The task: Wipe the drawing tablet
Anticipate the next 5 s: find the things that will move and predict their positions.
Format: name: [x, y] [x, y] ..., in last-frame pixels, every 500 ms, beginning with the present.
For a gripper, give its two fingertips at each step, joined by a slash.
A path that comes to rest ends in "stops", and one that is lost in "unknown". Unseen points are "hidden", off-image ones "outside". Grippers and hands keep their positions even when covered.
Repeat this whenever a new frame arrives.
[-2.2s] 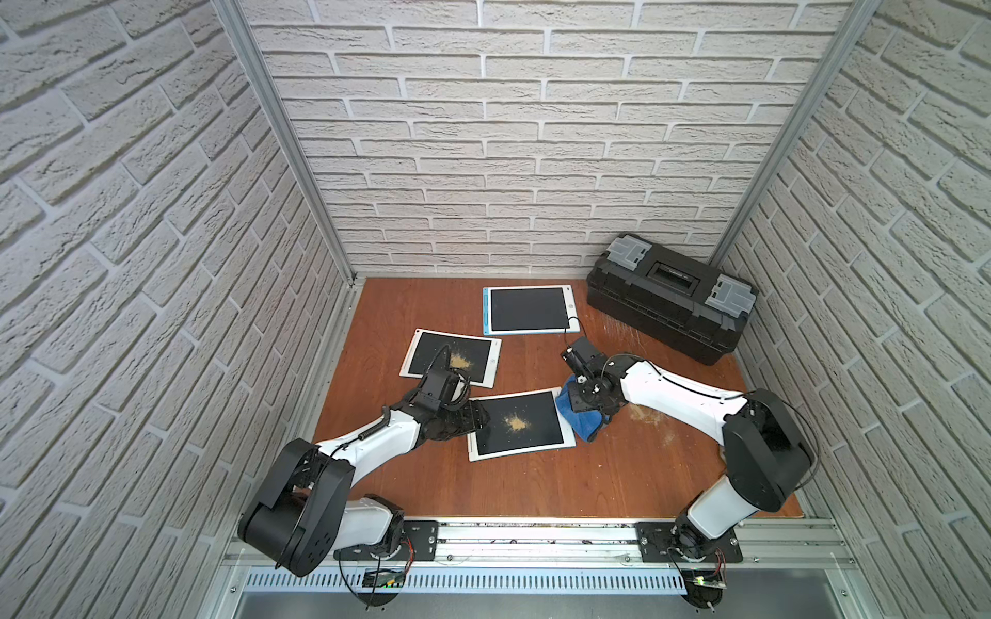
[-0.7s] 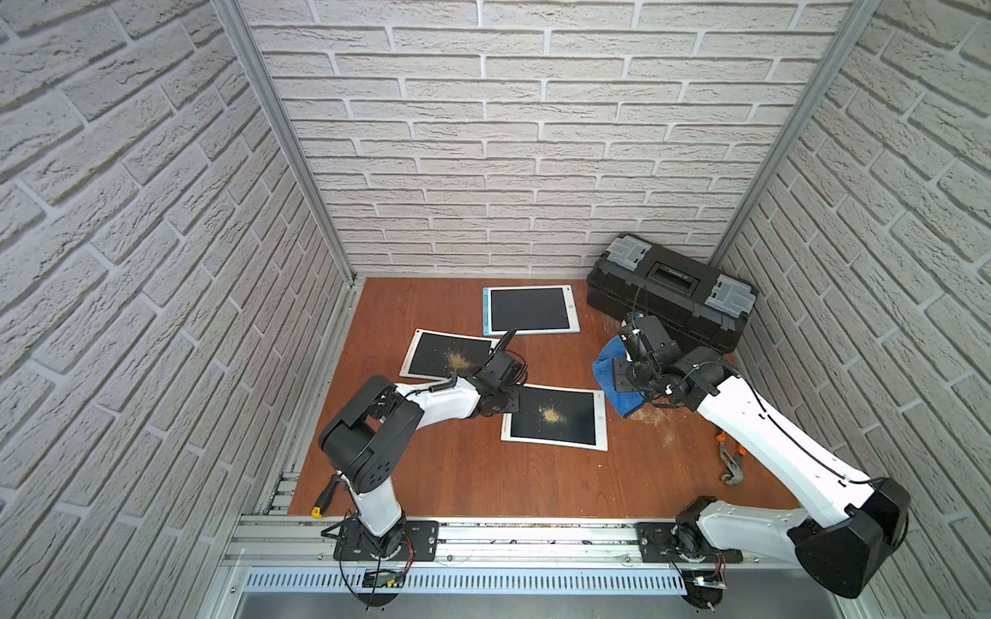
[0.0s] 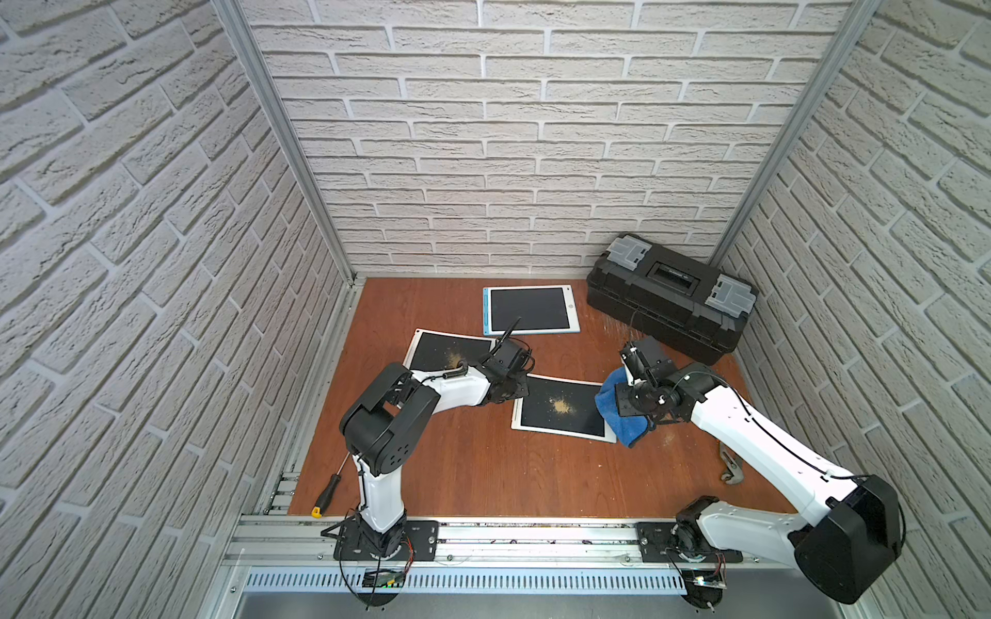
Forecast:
blue and grey cloth: [622, 407] [612, 449] [599, 449] [598, 423] [578, 386] [554, 388] [550, 394] [566, 393] [606, 392] [641, 390] [635, 387]
robot's right gripper: [625, 401]/[627, 401] [611, 462]/[613, 462] [600, 444]/[602, 444] [597, 417]/[599, 417] [578, 378]/[580, 378] [552, 374]/[554, 374] [547, 380]/[549, 380] [567, 388]/[570, 388] [621, 389]/[623, 389] [645, 374]/[648, 374] [630, 367]/[632, 366]

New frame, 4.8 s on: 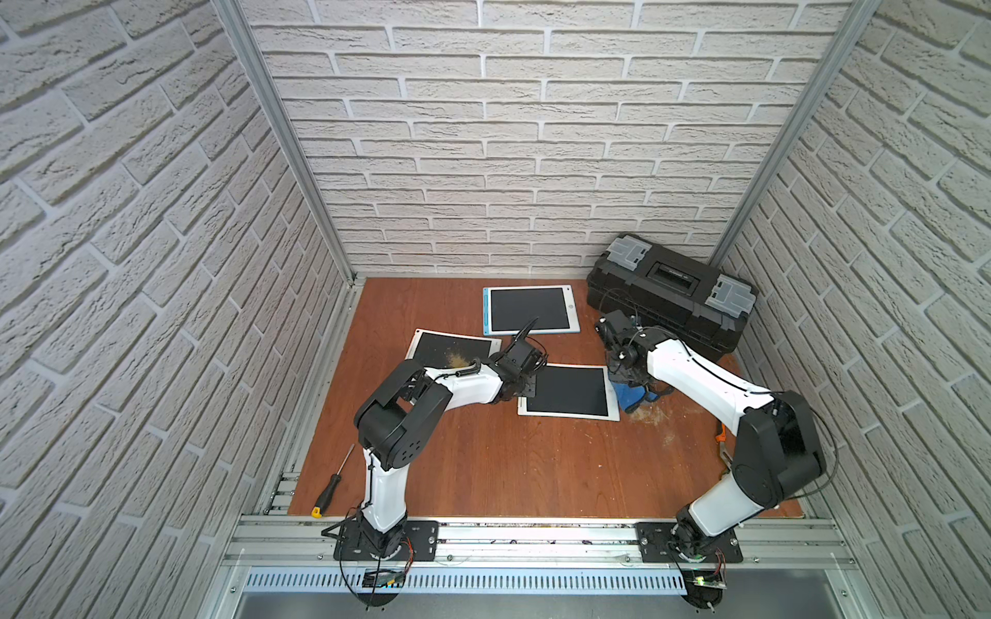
blue and grey cloth: [633, 390] [638, 382] [647, 384] [664, 396] [655, 397] [648, 401] [646, 401] [635, 399] [634, 390] [634, 391] [625, 380]
robot's left gripper: [517, 387]/[525, 388] [501, 398]/[518, 399] [488, 402]/[509, 405] [519, 402]/[540, 405] [574, 396]/[593, 395] [613, 392]/[627, 385] [627, 389]/[639, 378] [630, 392]/[641, 380] [637, 384]/[646, 371] [634, 379]/[635, 376] [614, 374]/[615, 372]
robot's right gripper: [634, 372]/[636, 372] [639, 364]/[641, 364] [664, 373]/[666, 374] [675, 385]/[677, 386] [659, 391]/[661, 392] [651, 396]/[654, 397] [652, 395]/[654, 396] [628, 393]/[630, 394] [626, 382]/[627, 383] [624, 379]/[635, 389] [635, 367]/[654, 379]

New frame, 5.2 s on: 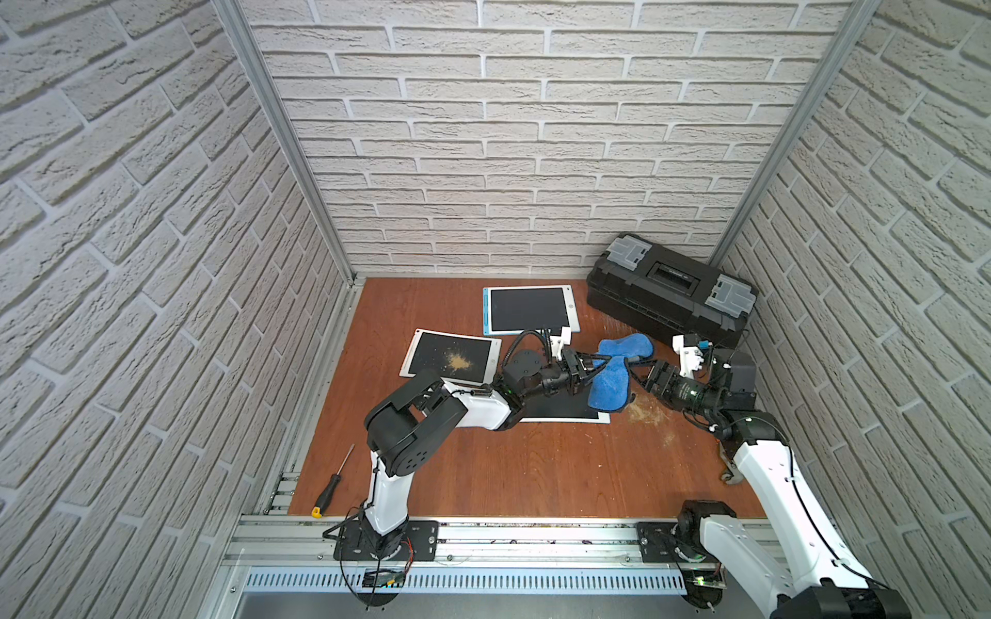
blue and grey cloth: [618, 371] [611, 372] [619, 372] [628, 373] [626, 379] [637, 379] [607, 378] [569, 379] [539, 392] [530, 397] [540, 399]
robot's left gripper: [612, 365]/[613, 362] [610, 364]/[611, 361] [622, 360]/[623, 357] [632, 367]/[632, 364] [619, 372]/[619, 369] [576, 367]/[579, 351] [525, 372]/[552, 377] [497, 405]/[521, 413] [492, 408]/[514, 414] [476, 401]/[499, 405] [482, 401]/[506, 406]
robot's right gripper: [626, 366]/[641, 378] [628, 360]/[640, 367] [616, 368]/[626, 376] [619, 364]/[630, 370] [626, 365]/[629, 366] [633, 364]/[634, 365] [605, 366]/[608, 366] [556, 360]/[558, 360] [526, 371]/[528, 371] [511, 384]/[514, 384] [535, 385]/[538, 385]

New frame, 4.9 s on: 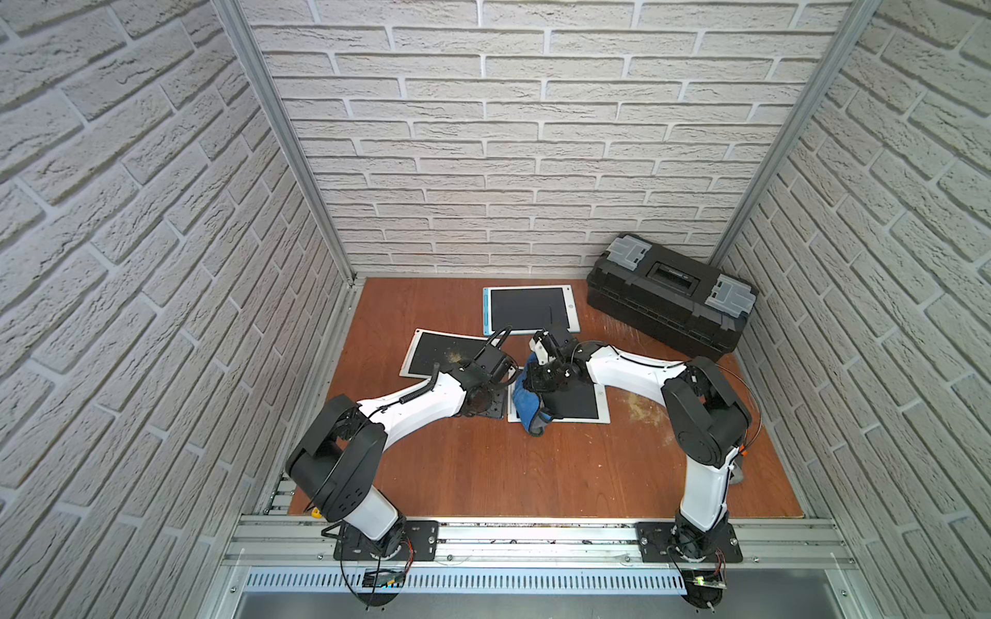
blue and grey cloth: [531, 398] [561, 400] [554, 396] [626, 399] [592, 392] [586, 390] [579, 388] [612, 394] [613, 375] [610, 355] [602, 347]
robot's left gripper: [476, 403]/[500, 407] [496, 396]/[520, 403] [500, 398]/[523, 404] [499, 398]/[523, 404] [498, 399]/[522, 405] [497, 400]/[521, 406] [494, 403]/[517, 408] [490, 406]/[514, 411] [487, 394]/[513, 394] stops
robot's right gripper: [526, 385]/[529, 385] [557, 383]/[559, 383] [543, 378]/[546, 379] [630, 380]/[633, 381] [581, 371]/[584, 371] [619, 378]/[622, 378] [537, 381]/[540, 381] [620, 378]/[623, 380] [618, 355]/[620, 356] [622, 339]/[624, 342] [612, 332]/[618, 346]

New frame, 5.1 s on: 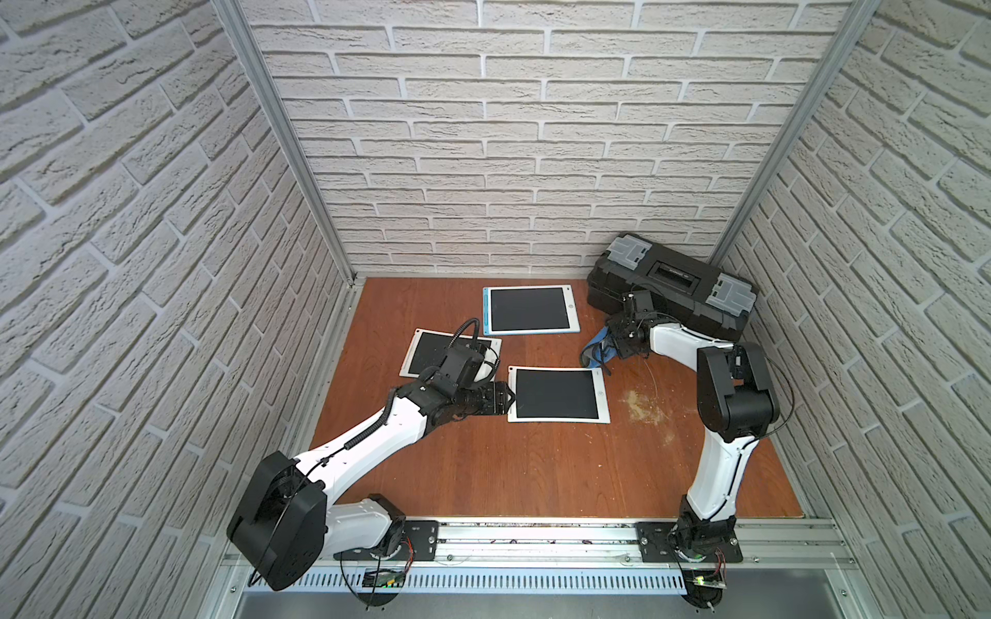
white-framed drawing tablet: [557, 395] [557, 395] [557, 395] [556, 394] [552, 393] [546, 394] [543, 392] [541, 377] [534, 385] [523, 395] [517, 390]
robot's left gripper: [488, 399]/[514, 398] [484, 400]/[510, 397] [491, 400]/[513, 392] [502, 396]/[520, 386] [503, 396]/[517, 387] [507, 401]/[516, 391] [507, 395]/[512, 391] [514, 381]/[516, 380] [500, 391]/[503, 394] [513, 404]/[515, 407] [506, 403]/[509, 406]
robot's right gripper: [608, 324]/[618, 346] [602, 322]/[625, 347] [586, 375]/[608, 390] [582, 377]/[603, 390] [578, 372]/[597, 384] [572, 371]/[589, 384] [570, 373]/[586, 386] [578, 374]/[597, 388] [596, 340]/[625, 355] [588, 332]/[614, 351] [581, 331]/[605, 351]

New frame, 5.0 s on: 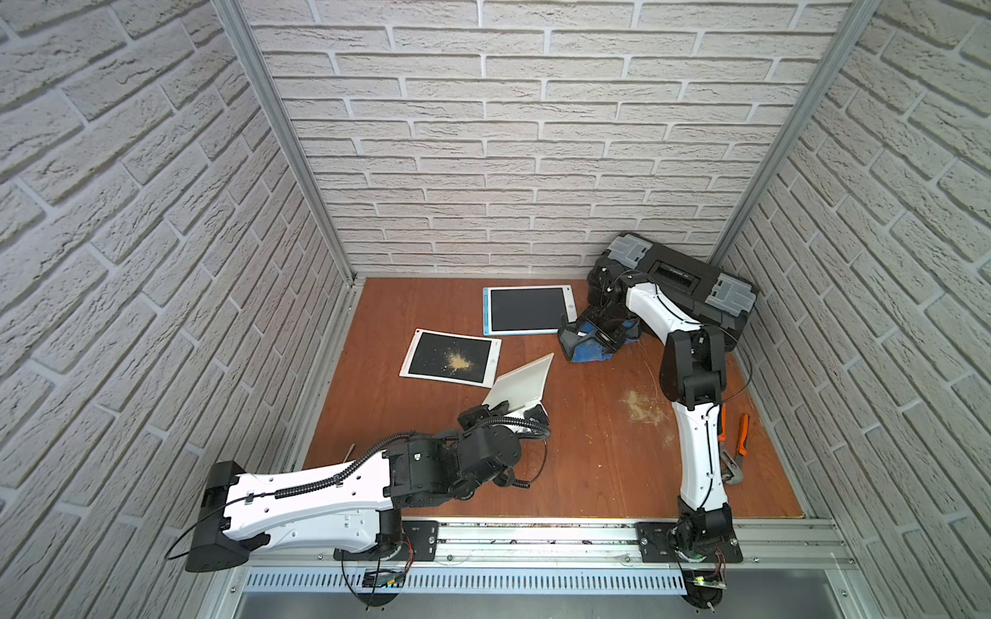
white-framed drawing tablet: [517, 390] [517, 392] [518, 398] [523, 399] [520, 398] [518, 400] [532, 430] [545, 457] stops
blue and grey cloth: [593, 339] [595, 342] [622, 363] [617, 360] [612, 353] [620, 354] [610, 348] [589, 379] [545, 441] [533, 445] [561, 432]
robot's left gripper: [506, 403]/[509, 406] [506, 405]/[508, 408] [509, 408]/[511, 412] [515, 410]/[517, 414] [510, 409]/[512, 412] [505, 411]/[507, 414] [527, 441]/[527, 445] [529, 470]/[528, 473] [524, 477]/[523, 479] stops
robot's right gripper: [581, 331]/[605, 351] [601, 352]/[605, 354] [626, 367]/[635, 373] [602, 351]/[634, 366] [591, 353]/[623, 365] [615, 364]/[617, 364] [614, 344]/[618, 344] [582, 385]/[585, 385] [543, 462]/[544, 459] [537, 449]/[539, 448] [546, 450]/[548, 448]

